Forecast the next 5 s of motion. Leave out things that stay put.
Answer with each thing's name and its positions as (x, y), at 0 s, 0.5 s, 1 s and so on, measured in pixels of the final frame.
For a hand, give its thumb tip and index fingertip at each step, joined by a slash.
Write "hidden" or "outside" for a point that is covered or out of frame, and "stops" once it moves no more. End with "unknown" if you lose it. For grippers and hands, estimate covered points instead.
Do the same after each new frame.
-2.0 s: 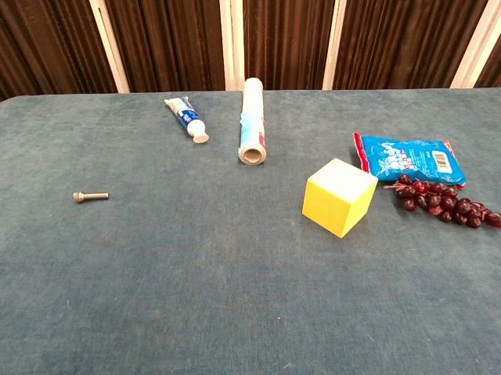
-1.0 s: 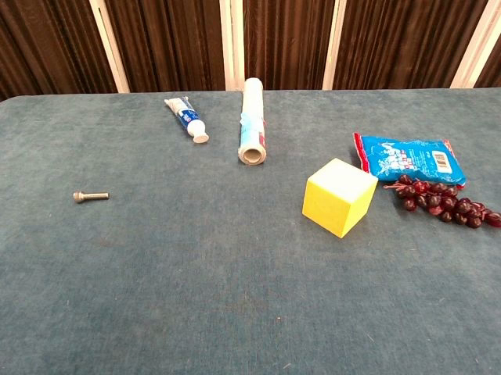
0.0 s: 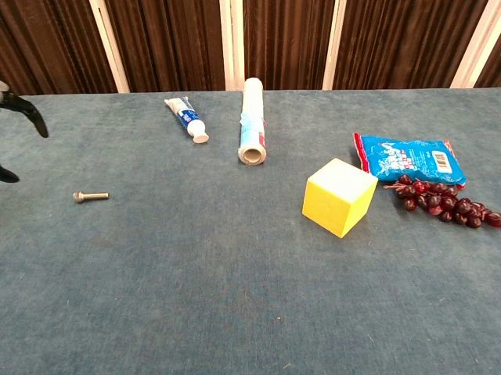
five-fingered robot hand: (17, 180)/(45, 136) (69, 193)/(83, 162) (88, 197)/(95, 172) (98, 199)/(104, 179) (103, 202)/(107, 185) (104, 208)/(106, 193) (104, 208)/(106, 196) (103, 210)/(104, 198) (99, 212)/(101, 200) (94, 211)/(96, 198) (96, 213)/(99, 202)

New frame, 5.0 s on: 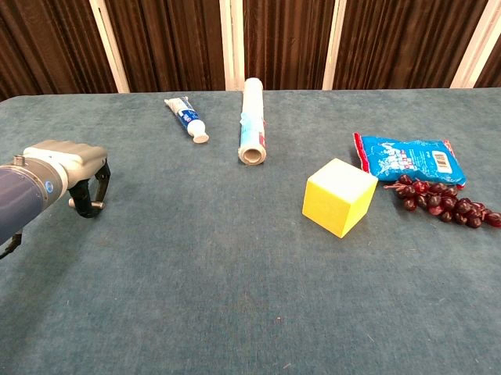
silver metal bolt: (86, 204) (95, 198) (103, 182) (119, 169) (125, 163) (124, 165) (124, 172) (123, 178) (120, 183) (116, 186) (114, 191)
five-fingered robot hand: (96, 213)/(99, 202) (104, 203)/(106, 193) (107, 187)/(107, 176) (122, 168)/(121, 158) (127, 160)/(125, 152) (126, 162)/(123, 154) (127, 169)/(123, 161) (125, 177)/(122, 169) (122, 182)/(119, 175) (119, 185)/(115, 177) (117, 189)/(114, 182)

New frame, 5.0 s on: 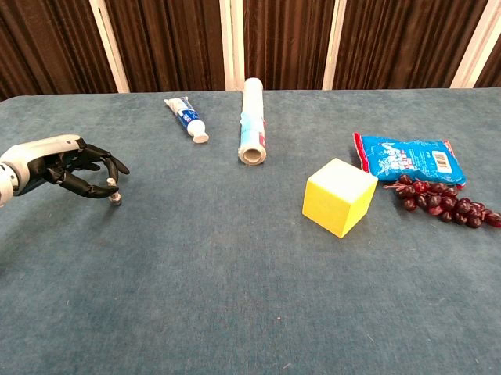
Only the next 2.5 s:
five-fingered robot hand: (117, 189)/(114, 182) (112, 191)/(111, 184) (107, 191)/(114, 178) (96, 191)/(110, 161) (82, 192)/(95, 148) outside

